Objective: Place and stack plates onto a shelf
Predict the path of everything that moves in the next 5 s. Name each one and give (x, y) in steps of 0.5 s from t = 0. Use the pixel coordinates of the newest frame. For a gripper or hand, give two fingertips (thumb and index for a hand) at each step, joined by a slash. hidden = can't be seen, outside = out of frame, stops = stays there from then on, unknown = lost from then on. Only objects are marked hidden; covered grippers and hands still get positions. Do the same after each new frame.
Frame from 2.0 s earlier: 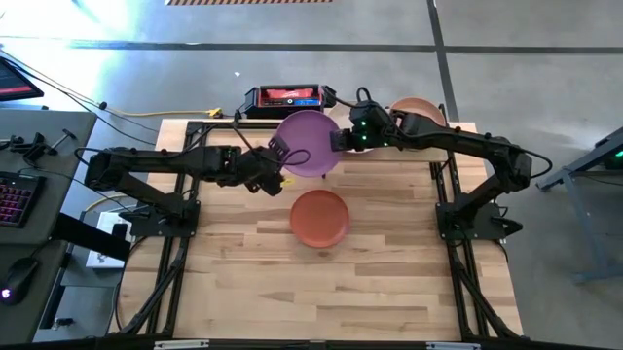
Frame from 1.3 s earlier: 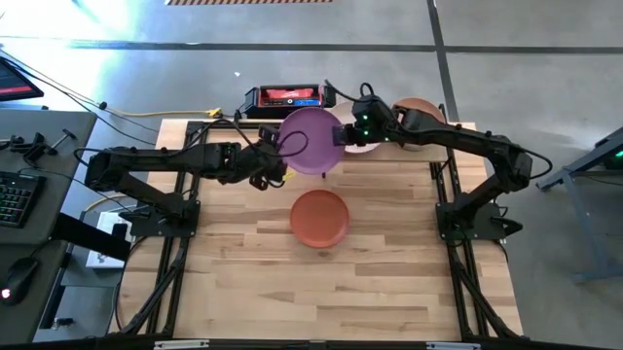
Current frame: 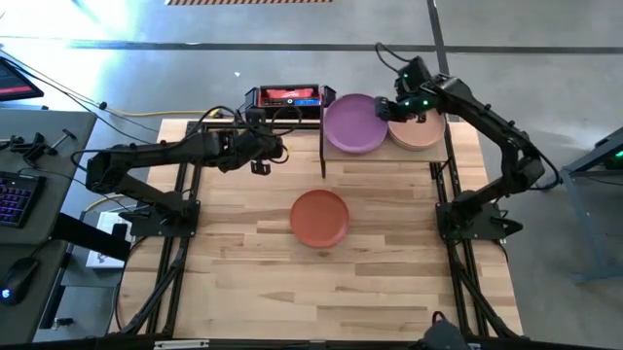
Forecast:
robot's left gripper: (273, 129)/(273, 137) (273, 128)/(273, 136) (273, 128)/(273, 136) (272, 128)/(273, 136) (273, 129)/(274, 137) (273, 129)/(274, 138) (273, 129)/(274, 138) (272, 130)/(273, 139) (267, 145)/(269, 153) (253, 173)/(255, 181) (247, 192)/(250, 199)
robot's right gripper: (381, 118)/(381, 118) (380, 121)/(380, 121) (380, 121)/(380, 121) (376, 121)/(381, 122) (381, 122)/(387, 123) (381, 129)/(386, 129) (379, 133)/(385, 133) (378, 135)/(384, 135) (373, 148)/(379, 148) (362, 182)/(368, 182) (351, 210)/(358, 209)

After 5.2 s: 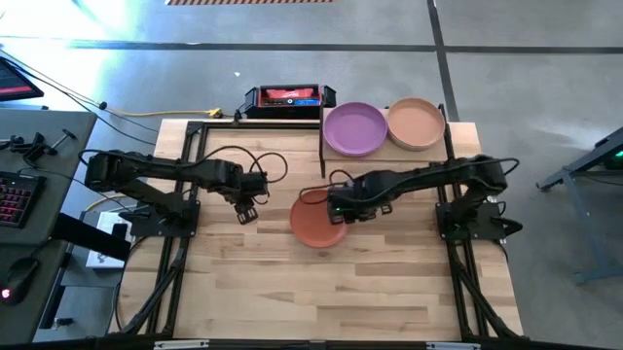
red plate: (319, 218) (319, 218) (316, 219) (314, 223) (319, 231) (323, 224) (327, 194) (346, 143) (360, 116) (357, 119) (354, 122)
robot's left gripper: (245, 196)/(248, 203) (245, 203)/(248, 210) (245, 204)/(248, 211) (245, 204)/(248, 211) (245, 204)/(247, 211) (246, 202)/(248, 209) (251, 191)/(253, 198) (262, 176)/(264, 184) (262, 167)/(264, 174) stops
robot's right gripper: (349, 217)/(356, 216) (345, 218)/(352, 217) (341, 221)/(347, 219) (342, 221)/(344, 221) (346, 222)/(346, 222) (350, 212)/(350, 212) (357, 187)/(357, 187) (376, 143)/(376, 143) (390, 119)/(390, 119) (384, 120)/(384, 120) (382, 122)/(382, 122)

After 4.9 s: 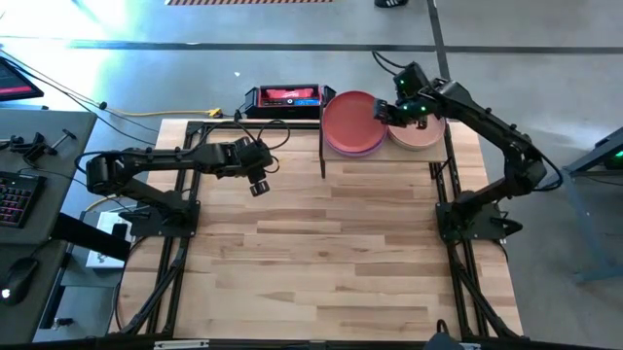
robot's left gripper: (262, 163)/(265, 170) (262, 163)/(265, 170) (262, 163)/(265, 170) (263, 162)/(266, 169) (263, 162)/(266, 169) (263, 162)/(266, 169) (251, 151)/(256, 158) (224, 151)/(229, 157) (218, 154)/(221, 160) (235, 166)/(238, 172) (241, 167)/(244, 174)
robot's right gripper: (382, 122)/(382, 122) (381, 123)/(381, 124) (383, 125)/(383, 125) (383, 126)/(384, 126) (381, 127)/(386, 128) (386, 126)/(391, 127) (392, 126)/(397, 125) (390, 137)/(395, 134) (364, 167)/(368, 163) (357, 178)/(360, 174) (364, 183)/(366, 178)

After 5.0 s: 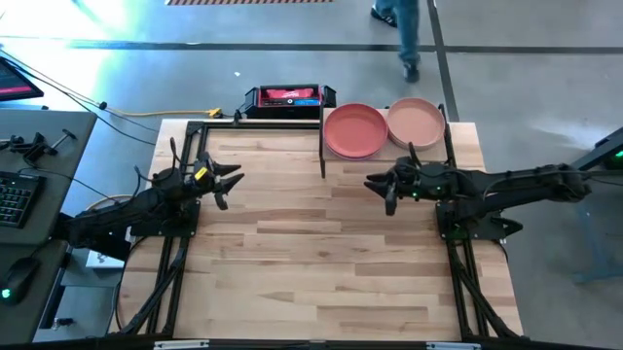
human hand on the right: outside (496, 37)/(489, 40) (533, 131)/(524, 135) outside outside outside outside outside outside outside outside
robot's right gripper: (364, 183)/(366, 178) (380, 185)/(381, 179) (404, 181)/(406, 175) (393, 192)/(394, 187) (391, 202)/(391, 197) stops

